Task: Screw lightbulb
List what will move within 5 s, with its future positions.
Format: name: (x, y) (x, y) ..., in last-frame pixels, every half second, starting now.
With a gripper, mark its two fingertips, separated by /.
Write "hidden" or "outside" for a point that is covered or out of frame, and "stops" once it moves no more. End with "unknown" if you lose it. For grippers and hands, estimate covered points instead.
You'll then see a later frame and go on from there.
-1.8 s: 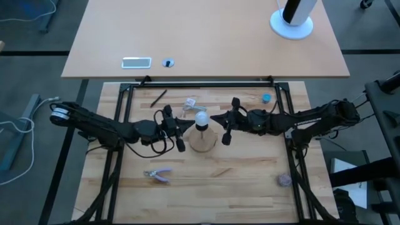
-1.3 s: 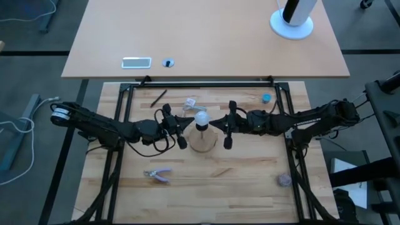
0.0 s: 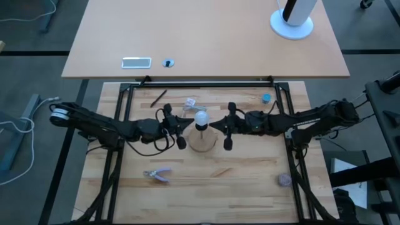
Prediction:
robot's right gripper: (209, 125)/(209, 125) (210, 116)/(210, 116) (209, 119)/(209, 119) (210, 117)/(210, 117) (207, 119)/(207, 119) (208, 124)/(208, 124) (208, 117)/(208, 117) (207, 124)/(207, 124) (210, 117)/(210, 117) (208, 122)/(208, 122) (210, 120)/(210, 120)

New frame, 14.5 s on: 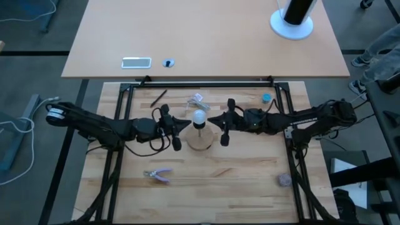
bundled white power cord: (198, 103) (198, 103) (203, 101) (209, 100) (216, 99) stops
robot's left gripper: (191, 121)/(191, 121) (192, 118)/(192, 118) (192, 117)/(192, 117) (191, 118)/(191, 118) (189, 125)/(189, 125) (186, 117)/(186, 117) (188, 110)/(188, 110) (192, 115)/(192, 115) (192, 117)/(192, 117) (192, 121)/(192, 121) (186, 117)/(186, 117)

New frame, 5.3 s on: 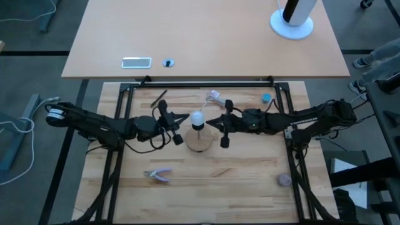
robot's left gripper: (189, 115)/(189, 115) (191, 118)/(191, 118) (187, 117)/(187, 117) (190, 118)/(190, 118) (191, 123)/(191, 123) (191, 115)/(191, 115) (191, 122)/(191, 122) (187, 114)/(187, 114) (192, 117)/(192, 117) (192, 121)/(192, 121) (191, 115)/(191, 115)
robot's right gripper: (206, 122)/(206, 122) (206, 117)/(206, 117) (207, 123)/(207, 123) (205, 120)/(205, 120) (208, 114)/(208, 114) (204, 122)/(204, 122) (207, 116)/(207, 116) (206, 124)/(206, 124) (205, 120)/(205, 120) (207, 116)/(207, 116) (207, 120)/(207, 120)

